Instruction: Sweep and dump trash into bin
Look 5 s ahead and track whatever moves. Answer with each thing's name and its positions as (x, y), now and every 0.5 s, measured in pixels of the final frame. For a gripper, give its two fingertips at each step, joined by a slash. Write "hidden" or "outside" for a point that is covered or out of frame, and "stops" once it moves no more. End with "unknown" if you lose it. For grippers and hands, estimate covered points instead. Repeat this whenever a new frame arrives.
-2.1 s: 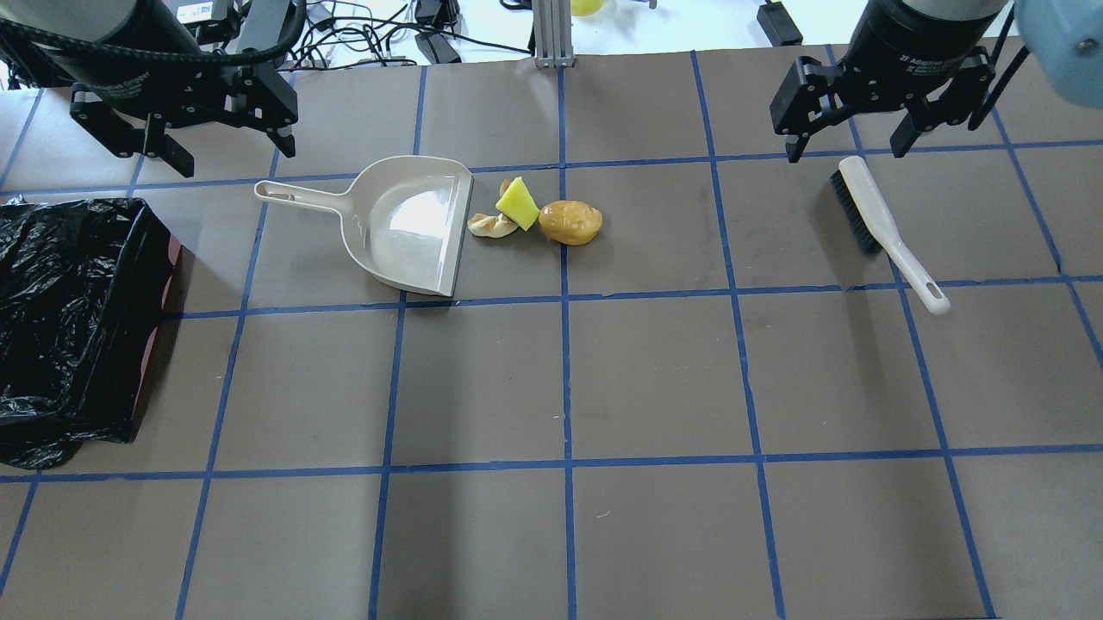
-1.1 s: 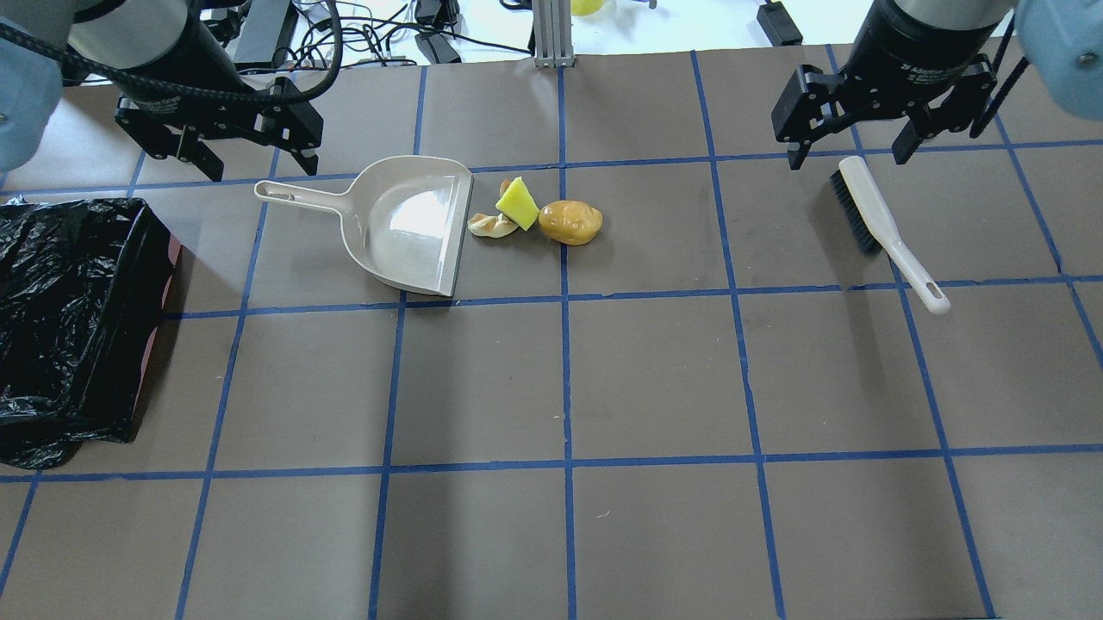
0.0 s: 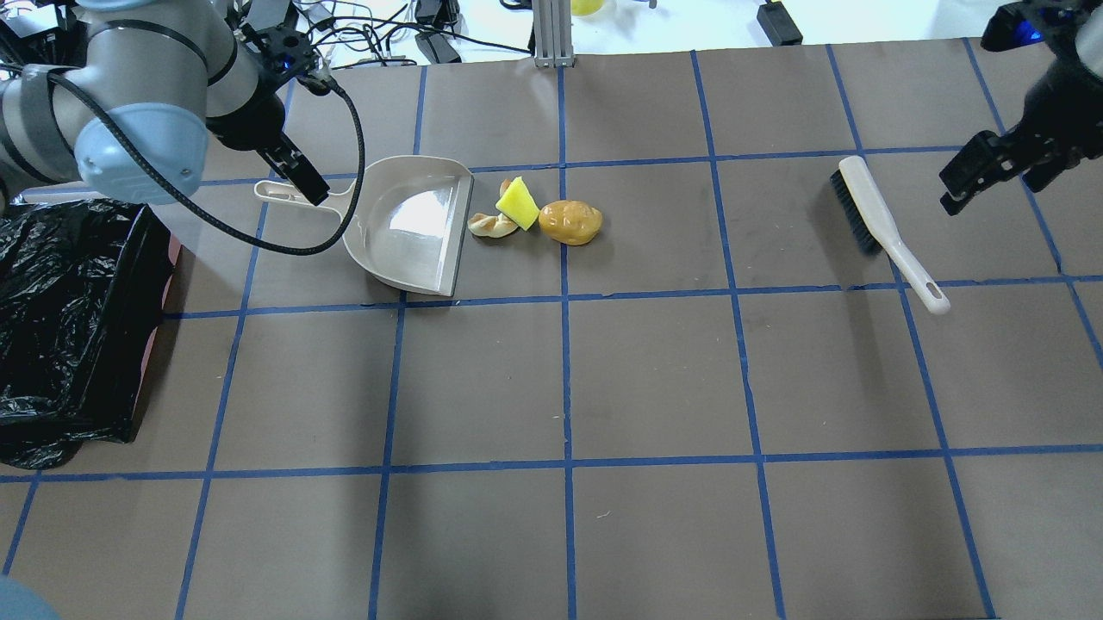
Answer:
white hand brush with black bristles: (884, 227) (884, 227) (884, 227) (884, 227) (884, 227) (884, 227) (884, 227) (884, 227) (885, 226) (874, 206) (819, 183)
robot's left gripper: (278, 158)/(321, 201) (298, 153)/(314, 205) (277, 153)/(287, 206) (281, 150)/(285, 203) (300, 154)/(294, 205) (310, 178)/(300, 224) (312, 192)/(305, 224) (311, 199)/(307, 215) stops
robot's right gripper: (948, 207)/(1025, 187) (934, 249)/(1003, 234) (915, 265)/(977, 252) (898, 274)/(956, 262) (898, 283)/(954, 271) (899, 288)/(946, 279) (898, 291)/(942, 283) (900, 290)/(938, 283) (911, 288)/(928, 285) (909, 263)/(926, 259) (835, 245)/(853, 242)

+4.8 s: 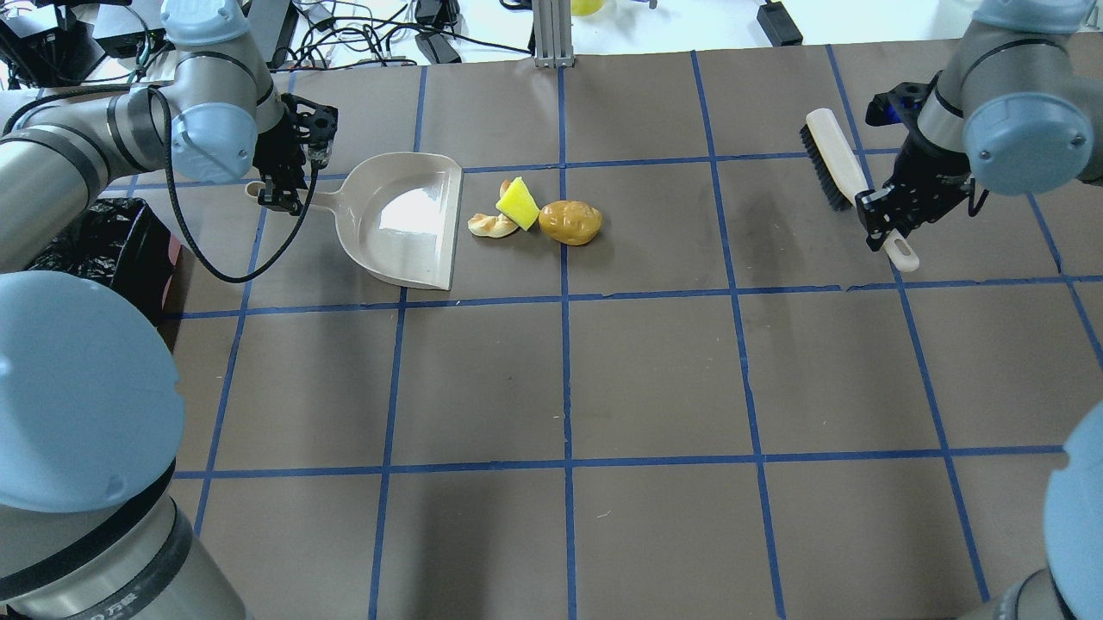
white hand brush with black bristles: (853, 183) (757, 188) (687, 212) (639, 232) (617, 245) (590, 247) (558, 243) (526, 238) (496, 236) (467, 236) (438, 237)
yellow sponge piece: (517, 203) (517, 203) (517, 203) (517, 203) (517, 203) (509, 203) (496, 202) (483, 202) (462, 201) (433, 199) (403, 197)
pale curved bread piece: (496, 217) (496, 217) (496, 217) (496, 217) (496, 217) (493, 217) (486, 217) (480, 217) (461, 216) (432, 215) (403, 213)
robot's right gripper: (869, 246)/(887, 243) (758, 249)/(776, 249) (674, 269)/(692, 270) (632, 295)/(651, 296) (611, 308)/(630, 310) (591, 312)/(610, 314) (560, 307)/(578, 310) (520, 297)/(538, 301) (489, 291)/(506, 296) (456, 287)/(473, 292) (423, 288)/(441, 293)

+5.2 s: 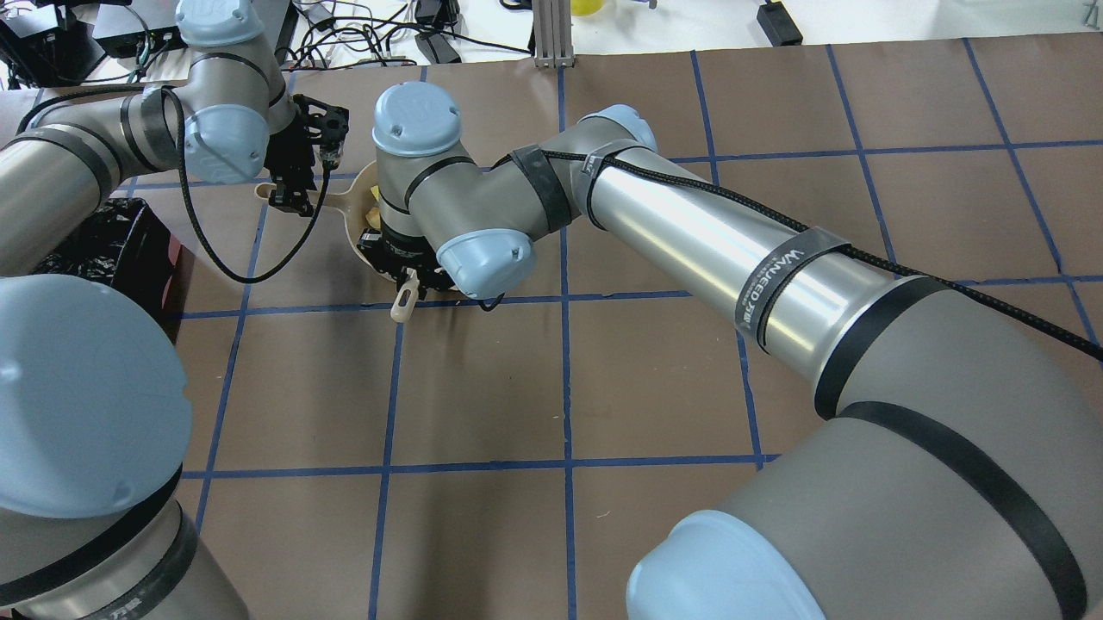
white hand brush with black bristles: (422, 238) (402, 242) (402, 240) (421, 223) (467, 201) (533, 201) (547, 213) (507, 236) (493, 241) (460, 244) (431, 248)
orange-brown potato: hidden hidden hidden hidden (443, 239) (457, 236) (464, 234) (465, 234) (464, 234) hidden (383, 224)
robot's right gripper: (405, 289)/(423, 294) (376, 292)/(394, 298) (378, 290)/(396, 297) (398, 278)/(416, 285) (460, 258)/(480, 264) (559, 259)/(580, 261) (542, 272)/(562, 273) (499, 294)/(517, 296) (483, 296)/(501, 299) (447, 300)/(464, 304) (408, 302)/(425, 308)

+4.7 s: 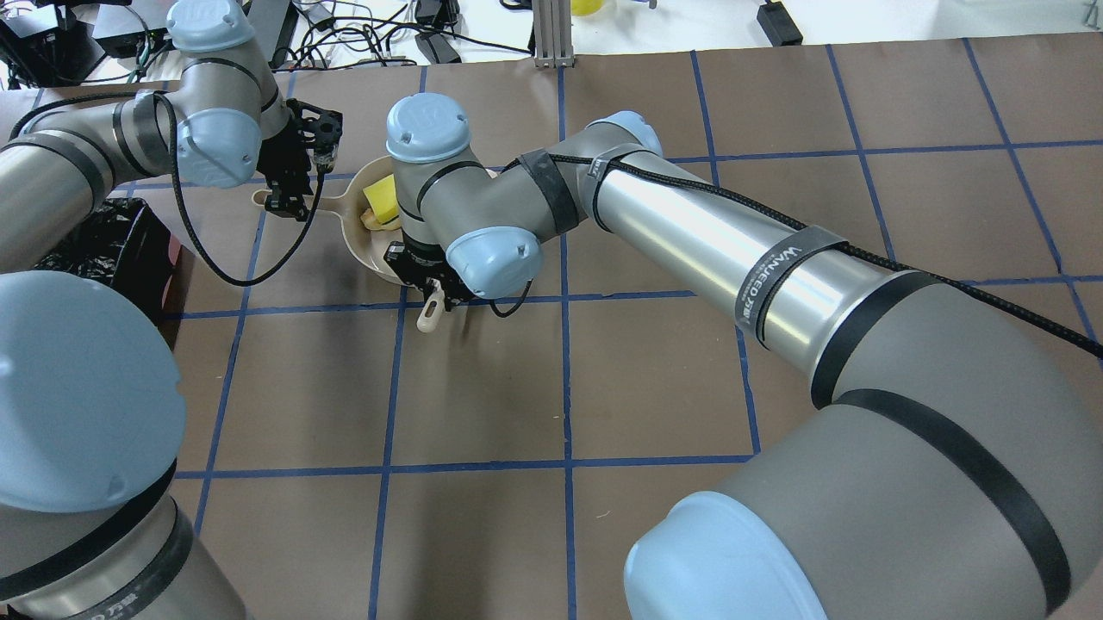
beige dustpan: (384, 219) (384, 219) (384, 219) (384, 217) (390, 207) (368, 149) (229, 133) (67, 195) hidden hidden hidden
white hand brush with black bristles: (446, 246) (421, 249) (423, 245) (464, 225) (555, 187) (698, 155) (800, 161) (858, 173) (876, 188) (881, 199) (880, 205)
yellow sponge piece: (383, 198) hidden hidden (379, 195) (385, 186) (355, 135) (220, 116) (47, 167) hidden hidden hidden
orange-brown potato: hidden (383, 224) (384, 224) (401, 229) (412, 219) (373, 172) (227, 154) (48, 220) hidden hidden (63, 350)
pale curved bread piece: (395, 208) hidden hidden (395, 203) (402, 193) (377, 142) (248, 123) (77, 179) hidden hidden hidden
robot's left gripper: (309, 206)/(306, 222) (309, 206)/(306, 222) (309, 206)/(306, 222) (308, 205)/(305, 222) (317, 202)/(314, 219) (310, 185)/(308, 201) (150, 172)/(144, 189) outside outside outside outside
robot's right gripper: (432, 301)/(448, 307) (398, 302)/(415, 309) (402, 298)/(419, 304) (442, 289)/(459, 293) (552, 247)/(571, 249) (697, 214)/(716, 214) (805, 220)/(825, 220) (877, 234)/(896, 234) (889, 248)/(908, 248) (894, 257)/(912, 257) (893, 262)/(911, 261)

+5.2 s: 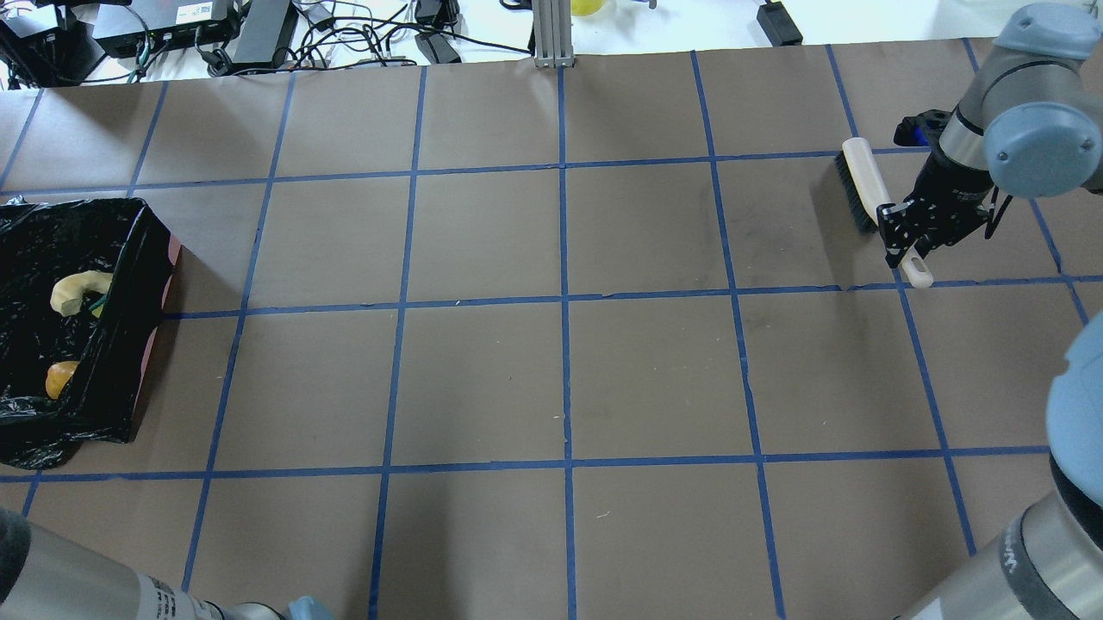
beige dustpan: hidden hidden (86, 151) (227, 158) (311, 161) (366, 166) (385, 195) (383, 214) stops
robot's left gripper: outside outside outside (143, 69)/(125, 85) (224, 118)/(215, 136) (290, 158)/(287, 175) (313, 184)/(309, 200) (306, 195)/(301, 211) (310, 200)/(304, 220) (291, 173)/(284, 220) (232, 163)/(240, 215)
robot's right gripper: (892, 264)/(910, 264) (884, 264)/(918, 263) (887, 239)/(954, 238) (943, 195)/(1027, 190) (869, 159)/(957, 149) (843, 161)/(933, 149) (804, 177)/(893, 162) (798, 180)/(887, 165) (786, 179)/(874, 166) (790, 181)/(878, 167) (796, 182)/(885, 167)

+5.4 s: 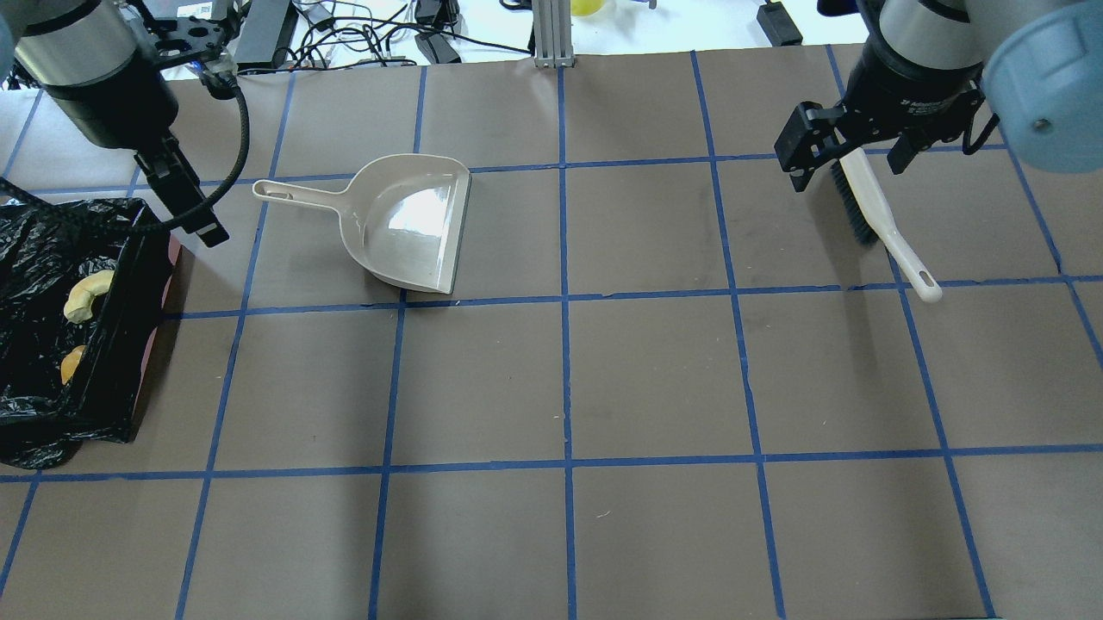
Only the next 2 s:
robot's left gripper: (193, 192)/(221, 242) (162, 223)/(230, 256) (180, 191)/(264, 193) (223, 200)/(309, 197) (228, 202)/(315, 198)
robot's right gripper: (798, 184)/(888, 168) (799, 192)/(889, 177) (799, 195)/(891, 185) (799, 200)/(892, 193) (798, 206)/(890, 199)

